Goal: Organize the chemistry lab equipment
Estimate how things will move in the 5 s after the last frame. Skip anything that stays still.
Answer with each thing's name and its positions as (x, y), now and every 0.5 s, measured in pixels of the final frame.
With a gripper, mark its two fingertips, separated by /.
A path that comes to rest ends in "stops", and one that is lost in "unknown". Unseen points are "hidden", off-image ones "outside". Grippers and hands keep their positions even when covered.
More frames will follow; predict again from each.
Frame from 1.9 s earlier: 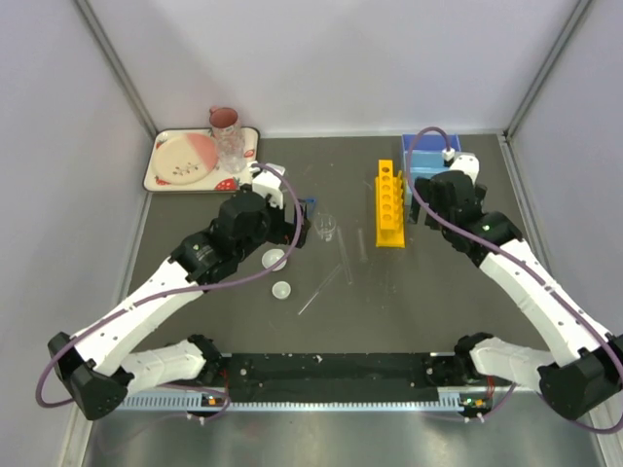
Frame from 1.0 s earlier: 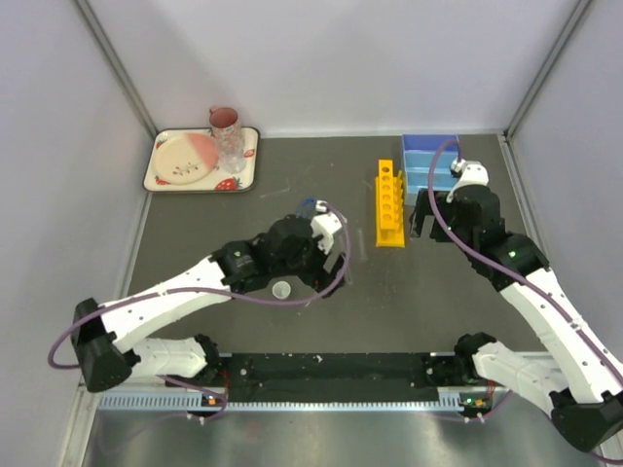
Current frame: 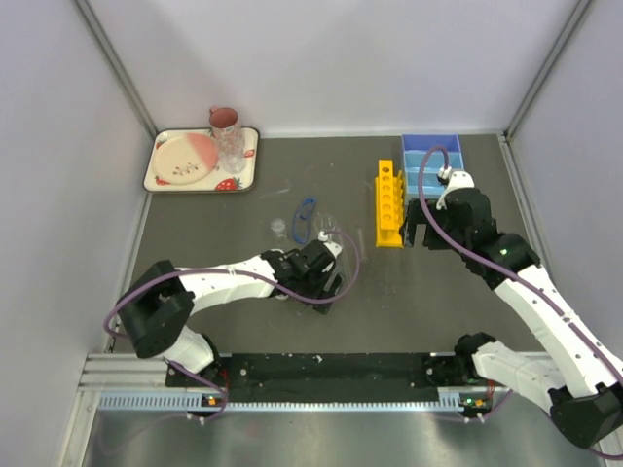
long glass test tube: (320, 289) (320, 289) (320, 289) (324, 283) (328, 274) (333, 278) (331, 289) (330, 293) (328, 293) (327, 294) (332, 263)
robot's left gripper: (303, 293)/(328, 307) (306, 297)/(322, 307) (307, 295)/(318, 301) (313, 296)/(316, 298) (311, 286)/(315, 288) (317, 294)/(319, 298) (322, 303)/(323, 307) (324, 301)/(326, 305) (323, 299)/(324, 303) (321, 295)/(325, 308) (312, 275)/(327, 307)
robot's right gripper: (402, 230)/(438, 229) (401, 229)/(437, 229) (400, 232)/(435, 232) (399, 232)/(435, 231) (391, 235)/(425, 232) (370, 261)/(388, 249) (354, 276)/(361, 261) (345, 277)/(350, 267) (344, 273)/(346, 269) (343, 271)/(344, 268) (340, 257)/(342, 254)

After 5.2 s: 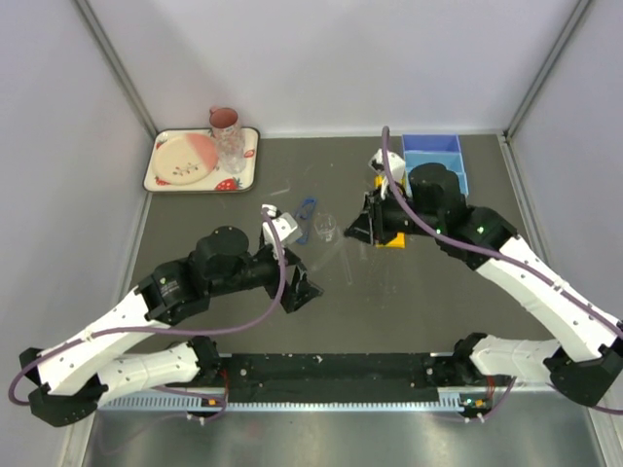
long glass test tube: (335, 249) (393, 204) (405, 201) (401, 197) (393, 202) (391, 206) hidden hidden hidden hidden (393, 218)
robot's left gripper: (300, 260)/(322, 289) (288, 255)/(313, 281) (287, 255)/(313, 281) (286, 256)/(312, 282) (283, 255)/(310, 280) (283, 255)/(309, 280) (283, 257)/(309, 282) (282, 257)/(308, 283) (282, 258)/(309, 283) (282, 258)/(309, 283) (302, 269)/(329, 289)
robot's right gripper: (346, 230)/(350, 227) (401, 188)/(407, 187) (408, 188)/(414, 187) (402, 184)/(408, 184) (395, 188)/(401, 187) (392, 191)/(398, 190) (391, 208)/(397, 207) (390, 211)/(395, 210) (386, 212)/(397, 210) (383, 214)/(403, 209) (400, 206)/(425, 202)

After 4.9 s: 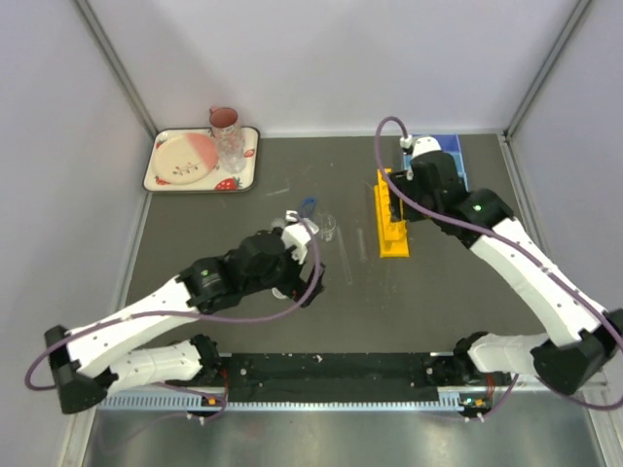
long glass test tube: (345, 256) (345, 256) (345, 256) (345, 256) (341, 257) (340, 258) (348, 245) (341, 253) (333, 264) (335, 270) (335, 273)
robot's left gripper: (297, 264)/(323, 287) (325, 263)/(356, 271) (327, 272)/(358, 272) (331, 272)/(355, 270) (337, 270)/(343, 269) (338, 270)/(341, 270) (341, 260)/(345, 261) (320, 271)/(323, 274) (322, 281)/(325, 285) (322, 286)/(324, 290) (323, 289)/(324, 293)
robot's right gripper: (392, 206)/(417, 201) (408, 223)/(434, 218) (412, 231)/(438, 225) (411, 236)/(436, 229) (410, 236)/(435, 230) (409, 236)/(434, 230) (406, 236)/(431, 229) (380, 236)/(400, 227) (344, 233)/(354, 224) (343, 241)/(349, 232) (349, 248)/(351, 240)

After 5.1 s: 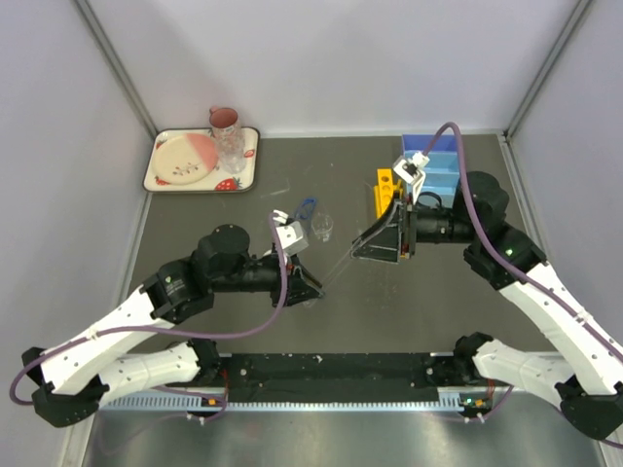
long glass test tube: (335, 273) (334, 274) (333, 274) (333, 274) (335, 272) (346, 220) (372, 182) (392, 177) (396, 190) (401, 195) (402, 201)
robot's left gripper: (322, 289)/(323, 293) (321, 290)/(323, 294) (320, 291)/(322, 295) (319, 290)/(321, 295) (313, 272)/(326, 306) (296, 253)/(317, 283) (292, 256)/(315, 285) (295, 260)/(316, 289) stops
robot's right gripper: (350, 251)/(352, 243) (351, 251)/(352, 245) (348, 248)/(349, 242) (347, 248)/(347, 245) (346, 247)/(347, 244) (344, 206)/(348, 204) (371, 152)/(377, 151) (395, 145)/(401, 144) (398, 171)/(404, 170) (402, 172)/(409, 172) (403, 183)/(409, 183)

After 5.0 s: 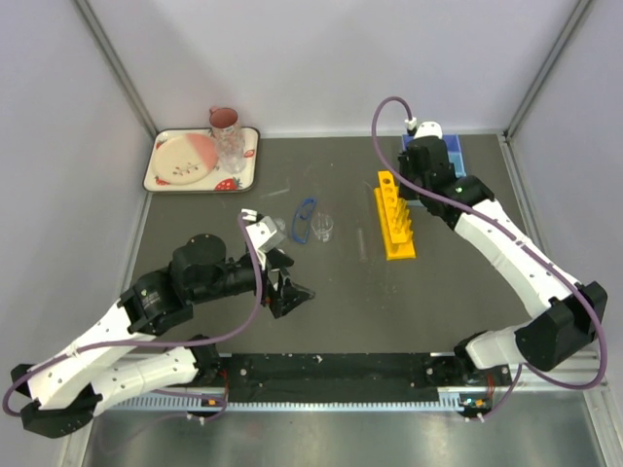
short glass test tube: (362, 244) (362, 244) (362, 244) (362, 244) (362, 244) (362, 244) (362, 244) (362, 244) (357, 245) (353, 247) (352, 256)
robot's left gripper: (294, 263)/(313, 293) (294, 265)/(314, 295) (293, 266)/(313, 295) (293, 266)/(313, 295) (294, 265)/(315, 295) (319, 256)/(346, 275) (354, 245)/(387, 250) (337, 253)/(367, 252) (345, 251)/(364, 249) (347, 253)/(352, 253) (345, 274)/(351, 275)
robot's right gripper: (403, 183)/(409, 183) (400, 194)/(406, 194) (398, 202)/(403, 202) (396, 203)/(404, 202) (389, 204)/(407, 203) (410, 177)/(435, 176) (429, 205)/(455, 203) (429, 215)/(455, 213) (427, 219)/(452, 216) (426, 219)/(451, 216) (419, 221)/(443, 218)

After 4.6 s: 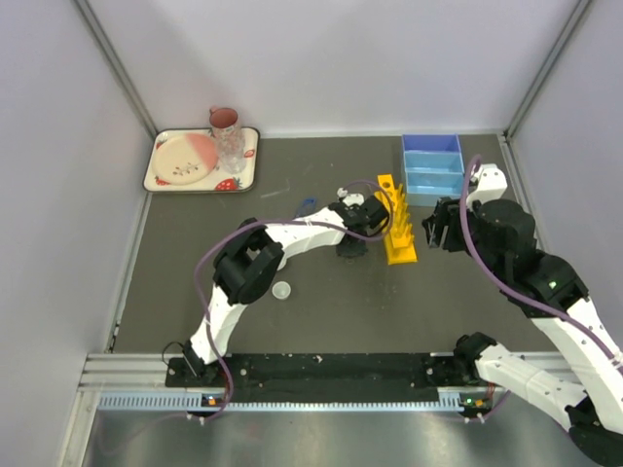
short glass test tube: (353, 247) (352, 259) (347, 273) (345, 287) (345, 289) (345, 287) (344, 285) (352, 274) (382, 239) (411, 235) (439, 230)
robot's left gripper: (346, 255)/(352, 254) (347, 278)/(353, 280) (340, 280)/(346, 284) (339, 294)/(341, 299) (341, 295)/(343, 301) (341, 291)/(342, 297) (341, 291)/(342, 297) (333, 272)/(345, 303) (318, 259)/(335, 289) stops
robot's right gripper: (425, 219)/(450, 217) (415, 224)/(438, 219) (389, 242)/(406, 233) (365, 254)/(373, 244) (350, 267)/(356, 257) (347, 272)/(351, 264) (343, 271)/(345, 268) (343, 268)/(345, 265) (386, 219)/(392, 218) (445, 200)/(453, 200) (444, 215)/(451, 216)

